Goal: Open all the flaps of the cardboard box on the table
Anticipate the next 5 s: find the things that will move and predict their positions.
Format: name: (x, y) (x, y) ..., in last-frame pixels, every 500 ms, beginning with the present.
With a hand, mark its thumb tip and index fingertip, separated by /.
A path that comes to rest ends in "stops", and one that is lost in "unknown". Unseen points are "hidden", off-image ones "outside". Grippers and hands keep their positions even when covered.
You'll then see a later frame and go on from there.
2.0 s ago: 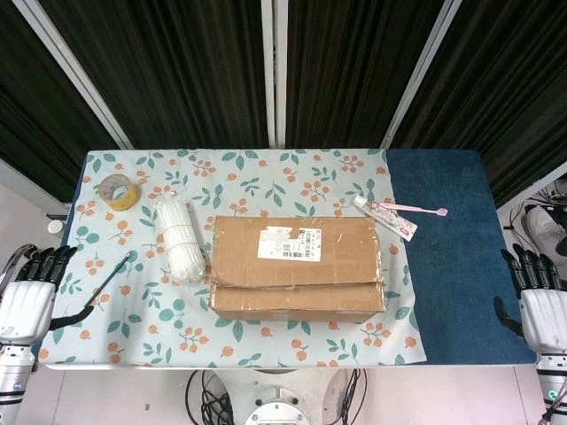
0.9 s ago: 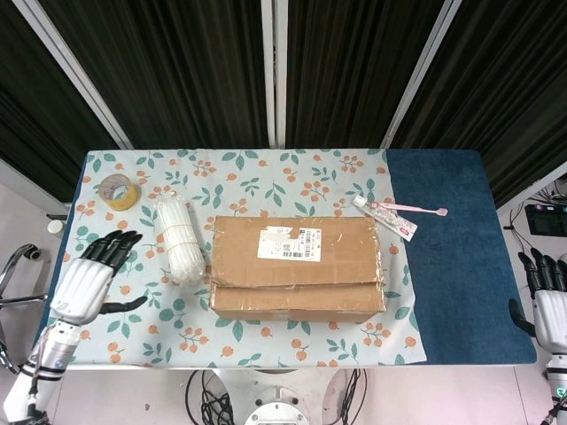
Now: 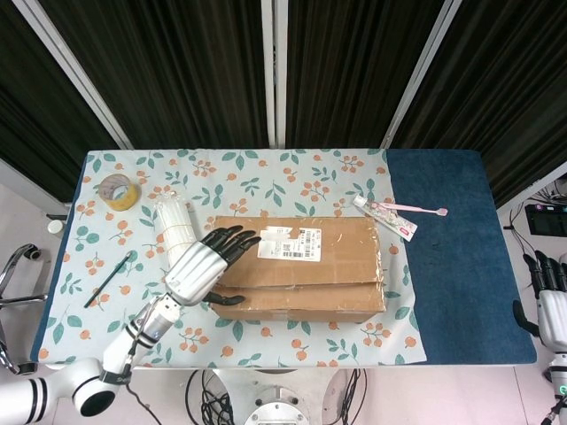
brown cardboard box: (297, 268) (297, 268) (297, 267) (297, 264) (298, 241) (296, 267) (296, 267) (296, 268) (298, 272) (300, 275) (301, 275)
left robot hand: (245, 298)/(261, 238) (257, 293)/(271, 235) (251, 275)/(272, 222) (254, 219)/(275, 171) (267, 171)/(285, 119) (268, 219)/(279, 168) (270, 251)/(274, 211) (270, 247)/(275, 219) (274, 246)/(282, 219) (278, 253)/(294, 229) (285, 273)/(311, 253)

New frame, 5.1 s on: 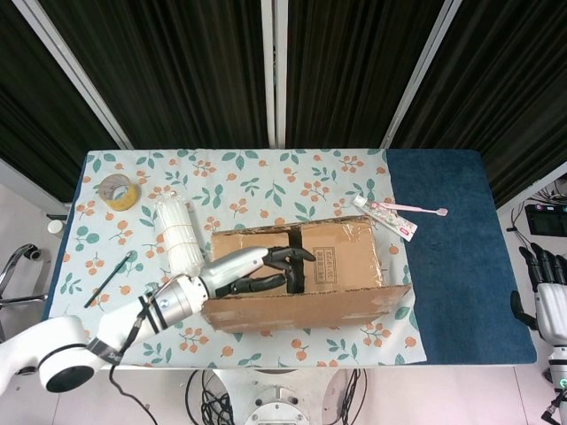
brown cardboard box: (301, 275) (301, 282) (300, 290) (300, 290) (301, 290) (307, 289) (309, 288) (316, 285) (322, 282) (311, 289) (312, 289)
left robot hand: (286, 278)/(315, 259) (243, 278)/(261, 237) (176, 263)/(176, 198) (79, 280)/(50, 230) (76, 292)/(50, 245) (79, 294)/(54, 246) (86, 293)/(63, 246) (102, 290)/(81, 243) (118, 287)/(99, 240) (109, 287)/(88, 239) (96, 287)/(73, 240)
right robot hand: (514, 291)/(520, 248) (496, 282)/(493, 239) (461, 273)/(444, 235) (356, 290)/(328, 274) (309, 298)/(290, 289) (318, 288)/(303, 280) (358, 279)/(338, 265) (418, 269)/(398, 259) (475, 259)/(452, 253) (455, 250)/(416, 215) (351, 268)/(318, 233)

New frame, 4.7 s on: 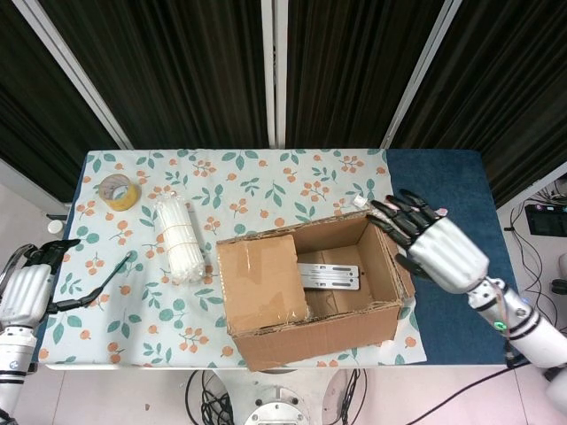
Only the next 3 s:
brown cardboard box: (313, 289) (311, 289) (312, 289) (309, 289) (307, 289) (298, 290) (294, 292)
left robot hand: (103, 288)/(81, 241) (89, 287)/(66, 240) (78, 284)/(52, 239) (71, 283)/(43, 237) (58, 283)/(25, 236) (46, 286)/(11, 240) (43, 285)/(8, 239)
right robot hand: (397, 257)/(367, 216) (312, 277)/(275, 247) (296, 282)/(263, 256) (288, 279)/(252, 248) (259, 280)/(214, 240) (196, 280)/(147, 247) (198, 272)/(150, 240)

